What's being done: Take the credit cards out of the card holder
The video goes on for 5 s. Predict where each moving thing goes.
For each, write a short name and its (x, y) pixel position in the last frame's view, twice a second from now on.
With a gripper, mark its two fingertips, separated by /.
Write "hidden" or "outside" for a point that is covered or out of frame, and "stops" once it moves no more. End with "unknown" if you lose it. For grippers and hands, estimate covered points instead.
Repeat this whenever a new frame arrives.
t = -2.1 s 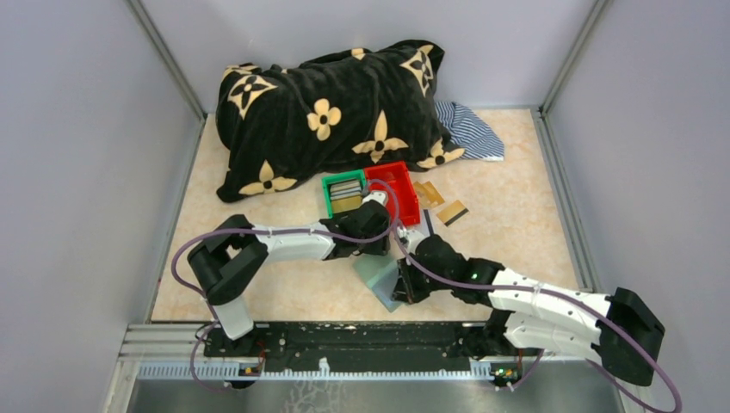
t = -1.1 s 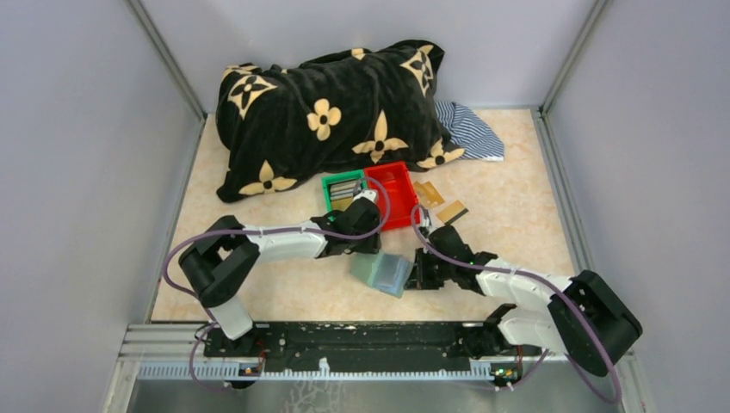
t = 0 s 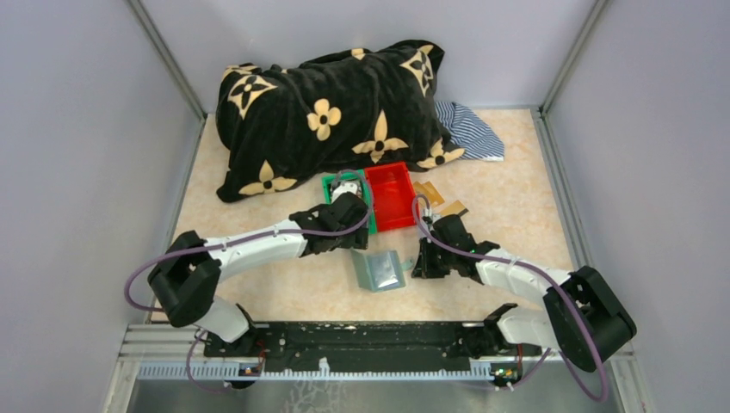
pale green card holder: (379, 270) (379, 270) (378, 271) (375, 273) (373, 274) (368, 274) (358, 274) (347, 272) (344, 270) (343, 268) (332, 265)
robot's left gripper: (338, 235)/(364, 238) (366, 226)/(388, 231) (365, 269)/(383, 273) (363, 273)/(381, 276) (365, 272)/(382, 275) (364, 271)/(381, 274) (361, 268)/(379, 271) (354, 262)/(373, 267) (341, 262)/(362, 266) (316, 274)/(339, 275) (299, 275)/(319, 272)
robot's right gripper: (413, 274)/(413, 274) (413, 274)/(413, 274) (413, 274)/(413, 274) (408, 273)/(408, 273) (402, 274)/(402, 274) (393, 273)/(393, 273) (384, 277)/(384, 277) (369, 270)/(369, 270) (360, 265)/(360, 265) (368, 268)/(368, 268) (370, 266)/(370, 266)

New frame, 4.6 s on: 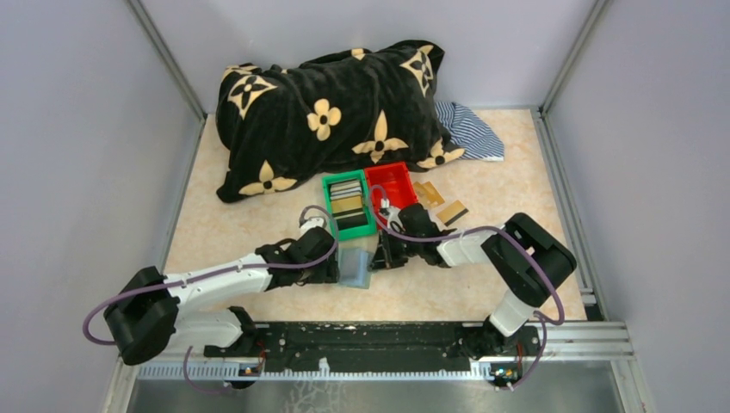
pale green card holder: (342, 267) (329, 265) stops
robot's left gripper: (315, 274)/(337, 273) (303, 267)/(324, 264) (293, 266)/(313, 262) (282, 280)/(303, 276) stops
robot's right gripper: (369, 268)/(369, 268) (370, 266)/(370, 266) (369, 267)/(369, 267) (368, 268)/(368, 268) (358, 262)/(366, 260) (349, 258)/(358, 254) (341, 263)/(354, 258) (341, 263)/(353, 258) (341, 265)/(354, 260) stops

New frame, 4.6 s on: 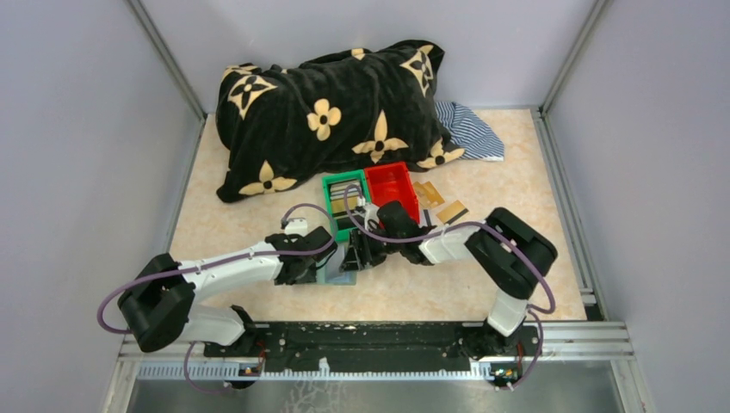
robot's left gripper: (287, 279)/(305, 278) (287, 279)/(306, 278) (287, 279)/(306, 278) (287, 279)/(306, 278) (288, 279)/(306, 278) (291, 277)/(311, 274) (290, 258)/(310, 252) (295, 277)/(313, 273) (295, 262)/(313, 257) (296, 229)/(314, 223) (299, 228)/(315, 224)
robot's right gripper: (340, 269)/(352, 264) (338, 269)/(350, 264) (332, 269)/(344, 264) (326, 265)/(338, 260) (319, 271)/(324, 268) (317, 271)/(320, 269) (318, 273)/(322, 272) (330, 269)/(334, 268) (339, 262)/(344, 260) (332, 256)/(337, 253) (335, 257)/(339, 254)

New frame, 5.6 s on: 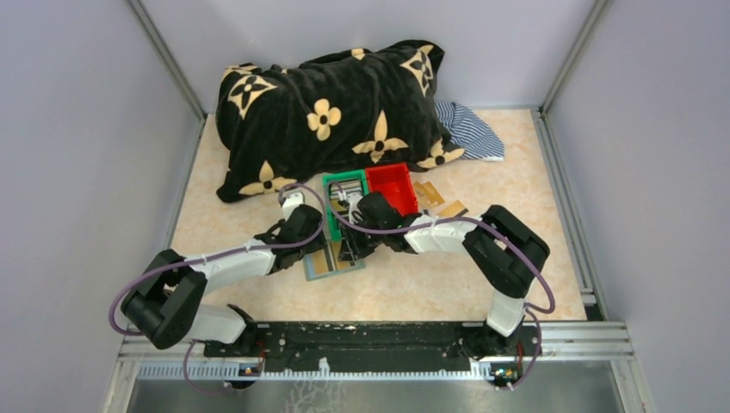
pale green card holder: (333, 258) (339, 261) (344, 265) (342, 267) (344, 269) (349, 270) (350, 272) (351, 274) (352, 272) (353, 267) (358, 265)
robot's left gripper: (307, 242)/(323, 237) (319, 241)/(336, 239) (330, 245)/(346, 244) (317, 254)/(333, 253) (312, 269)/(327, 267) (319, 271)/(333, 268) (327, 262)/(340, 259) stops
robot's right gripper: (339, 259)/(343, 256) (346, 265)/(351, 263) (354, 272)/(359, 270) (355, 267)/(361, 264) (346, 273)/(353, 269) (343, 277)/(350, 272) (346, 278)/(351, 275) (345, 276)/(348, 275) (343, 271)/(347, 270) (348, 264)/(348, 264) (354, 262)/(354, 262)

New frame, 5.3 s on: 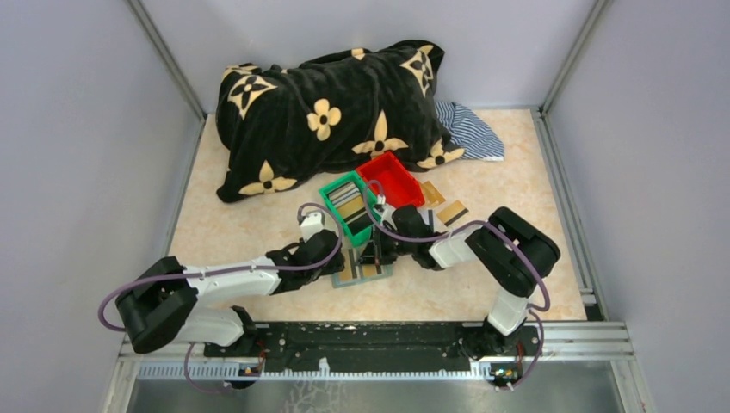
pale green card holder: (362, 265) (364, 267) (366, 267) (372, 266) stops
robot's left gripper: (330, 262)/(343, 260) (331, 273)/(345, 272) (331, 273)/(344, 271) (335, 268)/(348, 265) (343, 261)/(354, 259) (356, 265)/(365, 263) (352, 264)/(360, 261) (352, 262)/(360, 258) (351, 262)/(361, 257) (352, 262)/(361, 257) (345, 261)/(355, 256)
robot's right gripper: (356, 262)/(356, 262) (359, 264)/(359, 264) (362, 266)/(362, 266) (374, 261)/(374, 261) (377, 262)/(377, 262) (379, 266)/(379, 266) (379, 267)/(379, 267) (381, 266)/(381, 266) (387, 264)/(387, 264) (388, 261)/(392, 260) (381, 264)/(385, 264)

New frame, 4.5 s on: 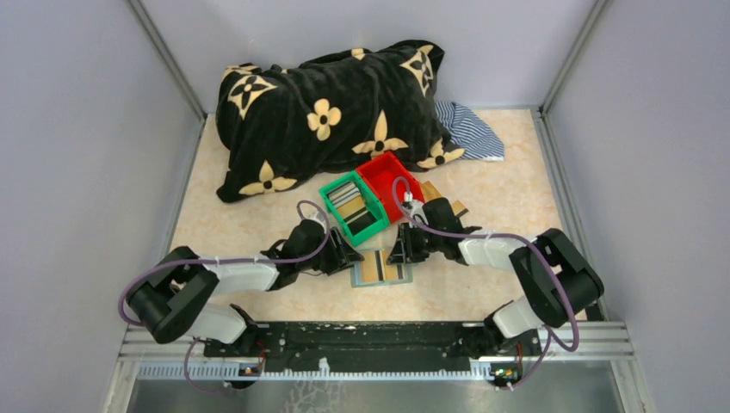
robot's right gripper: (387, 261)/(392, 260) (381, 264)/(385, 264) (379, 264)/(382, 263) (378, 263)/(381, 263) (376, 263)/(381, 263) (375, 264)/(379, 263) (376, 268)/(376, 268) (373, 268)/(374, 268) (373, 269)/(385, 270) (369, 269)/(382, 270) (372, 275)/(387, 275)

